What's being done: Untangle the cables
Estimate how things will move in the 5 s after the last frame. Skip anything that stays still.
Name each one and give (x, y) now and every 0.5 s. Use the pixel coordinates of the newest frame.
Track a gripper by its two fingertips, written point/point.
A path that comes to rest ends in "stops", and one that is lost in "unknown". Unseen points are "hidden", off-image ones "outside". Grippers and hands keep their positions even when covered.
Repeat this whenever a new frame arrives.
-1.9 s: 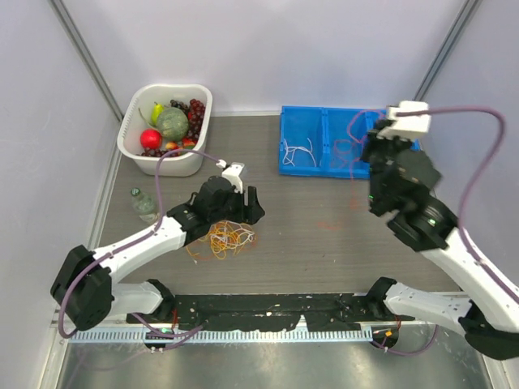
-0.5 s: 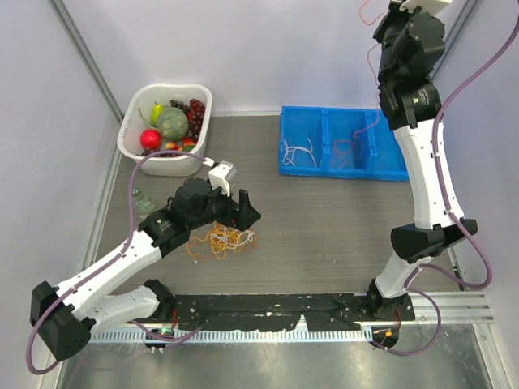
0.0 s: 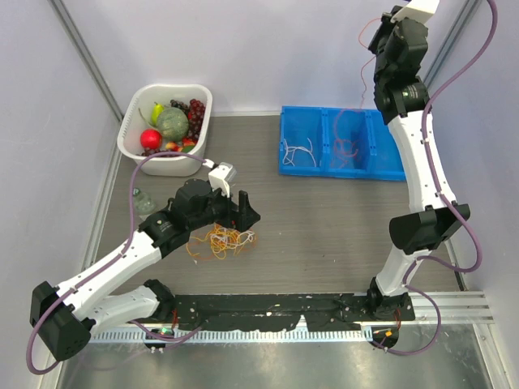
red-orange cable: (357, 96) (348, 123) (346, 143) (345, 152) stops
red-orange cable: (219, 244) (219, 244) (219, 244) (219, 244) (225, 242) (238, 239) (239, 238) (245, 228) (242, 200) (250, 181) (256, 176)
yellow cable: (219, 241) (219, 241) (219, 241) (219, 241) (236, 240) (271, 238) (270, 236) stops
yellow cable: (225, 241) (225, 241) (225, 241) (225, 241) (242, 241) (276, 241) stops
red-orange cable: (235, 239) (235, 239) (235, 239) (235, 239) (249, 240) (277, 241) stops
white cable: (236, 237) (236, 237) (236, 237) (236, 237) (251, 239) (281, 242) stops
yellow cable: (230, 241) (230, 241) (230, 241) (230, 241) (247, 243) (280, 246) stops
robot's left gripper: (239, 207)/(260, 216) (224, 209)/(247, 212) (210, 221)/(236, 218) (206, 224)/(230, 216) (230, 234)/(232, 233) (261, 223)/(276, 223) (222, 225)/(245, 224) (227, 233)/(227, 233) (223, 175)/(224, 175) (229, 146)/(229, 146) (244, 148)/(244, 148)
robot's right gripper: (386, 23)/(386, 23) (367, 70)/(367, 70) (358, 120)/(359, 120) (341, 134)/(359, 139) (271, 210)/(287, 206) (287, 209)/(304, 205) (277, 225)/(291, 221) (274, 225)/(288, 221) (280, 215)/(295, 210) (271, 186)/(286, 175) (262, 165)/(278, 147)

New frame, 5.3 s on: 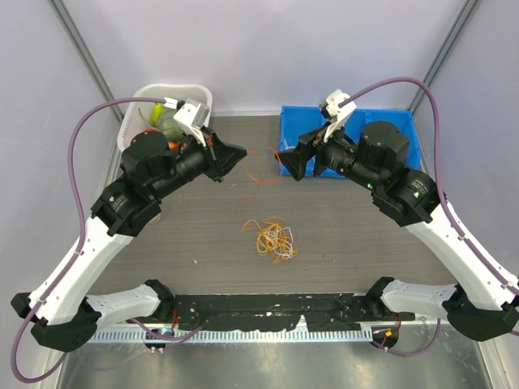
red-orange cable: (257, 178) (255, 190) (257, 187) (257, 184) (264, 146) (282, 79) (325, 76) (370, 73) (357, 116) (347, 143) (347, 145)
robot's left gripper: (246, 151)/(247, 151) (252, 156)/(253, 156) (259, 161)/(260, 161) (258, 157)/(258, 157) (207, 148)/(234, 155) (182, 169)/(212, 175) (211, 192)/(238, 198) (226, 204)/(250, 209) (232, 208)/(255, 212) (236, 219)/(259, 220) (230, 224)/(254, 224)
robot's right gripper: (276, 155)/(297, 138) (287, 153)/(311, 139) (254, 194)/(266, 177) (248, 188)/(254, 181) (245, 151)/(245, 151) (292, 31)/(293, 31) (341, 11)/(341, 11) (381, 24)/(382, 25) (346, 119)/(346, 119) (343, 135)/(344, 136) (337, 138)/(352, 142)

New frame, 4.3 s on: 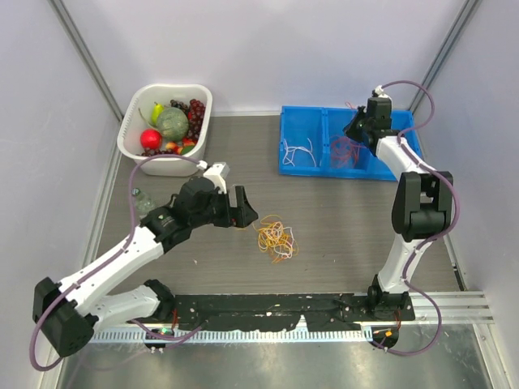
yellow cable: (266, 232) (266, 232) (266, 232) (267, 231) (268, 209) (264, 181) (260, 168) (261, 163) (263, 159) (264, 163) (264, 169)
yellow cable: (275, 238) (275, 238) (275, 238) (275, 238) (273, 238) (272, 235) (267, 235) (259, 238) (253, 243) stops
red-orange cable: (277, 241) (277, 241) (277, 241) (277, 241) (276, 240) (276, 236) (269, 234) (263, 240) (258, 247) stops
white cable: (281, 241) (281, 241) (281, 241) (281, 241) (278, 239) (277, 235) (270, 232) (263, 237) (258, 246) (257, 249) (257, 250)
yellow cable: (280, 246) (280, 246) (280, 246) (280, 246) (277, 243) (274, 239) (269, 239) (265, 245) (262, 251) stops
robot's left gripper: (234, 213)/(257, 215) (234, 222)/(257, 223) (231, 226)/(256, 226) (247, 222)/(253, 222) (264, 189)/(265, 189) (251, 136)/(251, 136) (254, 127)/(254, 127) (248, 120)/(248, 120) (231, 131)/(231, 131) (227, 178)/(228, 178) (232, 182)/(233, 182)
robot's right gripper: (344, 131)/(345, 131) (339, 141)/(352, 145) (330, 135)/(346, 139) (277, 219)/(290, 216) (266, 238)/(277, 235) (276, 231)/(290, 228) (268, 197)/(283, 186) (244, 199)/(251, 192) (246, 177)/(246, 177) (257, 196)/(257, 195) (265, 167)/(265, 167)

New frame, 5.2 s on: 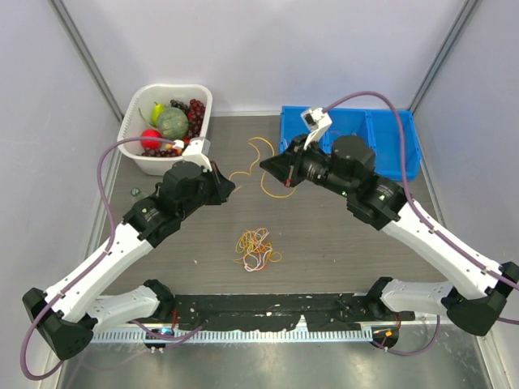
yellow cable: (264, 169) (335, 145) (382, 142) (393, 148) (392, 145) stops
yellow cable: (251, 244) (251, 244) (251, 244) (251, 244) (251, 244) (251, 244) (251, 239) (242, 210) (214, 143) (220, 170) (269, 220)
red-orange cable: (256, 251) (256, 251) (256, 251) (256, 251) (256, 251) (256, 251) (253, 252) (249, 247) (243, 227) (243, 223) (243, 223)
white cable: (257, 250) (257, 250) (257, 250) (257, 250) (257, 250) (257, 250) (255, 249) (253, 243) (251, 226) (247, 229) (247, 229)
yellow cable: (262, 253) (262, 253) (262, 253) (262, 253) (262, 253) (262, 253) (261, 250) (259, 240) (253, 218) stops
robot's left gripper: (233, 184)/(234, 184) (228, 187)/(253, 188) (240, 207)/(262, 211) (235, 216)/(257, 218) (238, 232)/(254, 231) (250, 252)/(259, 251) (251, 257)/(251, 257) (253, 203)/(254, 203) (176, 108)/(176, 108) (234, 135)/(234, 135) (274, 218)/(274, 218)
robot's right gripper: (262, 163)/(262, 163) (307, 147)/(307, 147) (408, 126)/(408, 126) (391, 128)/(400, 133) (333, 157)/(346, 161) (266, 237)/(276, 235) (262, 239)/(271, 237) (259, 248)/(265, 247) (260, 229)/(263, 229) (274, 190)/(294, 183) (283, 195)/(294, 174)

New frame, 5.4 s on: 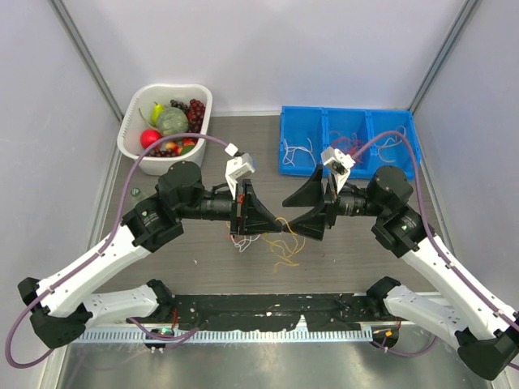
yellow cable: (285, 245) (284, 206) (278, 227) (272, 248) (272, 222) (310, 179) (360, 149) (386, 137) (389, 161) stops
robot's left gripper: (282, 226)/(282, 226) (280, 209)/(280, 209) (281, 211)/(281, 211) (285, 201)/(285, 201) (279, 184)/(279, 184) (232, 177)/(256, 184) (225, 197)/(250, 205) (218, 207)/(244, 217) (215, 208)/(243, 218) (234, 224)/(251, 227) (236, 225)/(258, 230)
robot's right gripper: (283, 227)/(282, 204) (299, 183)/(319, 172) (284, 215)/(292, 193) (268, 235)/(271, 213) (261, 204)/(262, 203) (289, 169)/(289, 169) (365, 106)/(365, 106) (399, 97)/(400, 97) (379, 128)/(393, 134) (371, 146)/(384, 153) (400, 177)/(403, 193)

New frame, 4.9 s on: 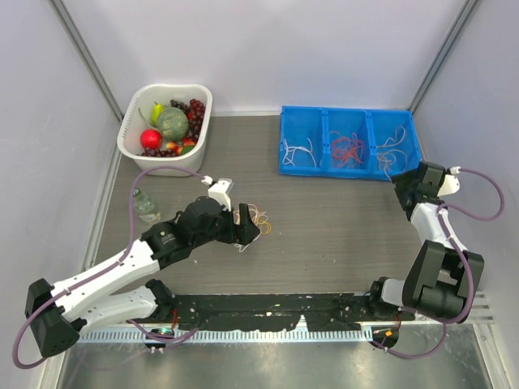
yellow cable: (391, 163) (391, 163) (392, 164) (391, 152) (390, 138) stops
red-orange cable: (243, 223) (243, 223) (243, 223) (243, 223) (243, 223) (243, 223) (243, 223) (243, 223) (236, 224) (229, 196) (208, 179)
white cable: (247, 229) (247, 229) (247, 229) (247, 229) (247, 229) (247, 229) (247, 229) (247, 229) (240, 231) (235, 219) (255, 235)
robot's left gripper: (237, 226)/(259, 230) (234, 223)/(253, 231) (234, 225)/(253, 232) (234, 225)/(253, 232) (233, 224)/(252, 230) (226, 225)/(249, 231) (215, 227)/(239, 227) (219, 225)/(234, 222) (225, 230)/(225, 230) (229, 195)/(230, 195) (180, 143)/(180, 143)
robot's right gripper: (396, 180)/(402, 196) (394, 182)/(391, 194) (391, 183)/(389, 187) (403, 165)/(402, 165) (398, 127)/(398, 127) (381, 139)/(388, 148) (337, 142)/(352, 149) (253, 216)/(262, 214) (244, 221)/(252, 218) (245, 228)/(248, 228) (263, 219)/(269, 219)

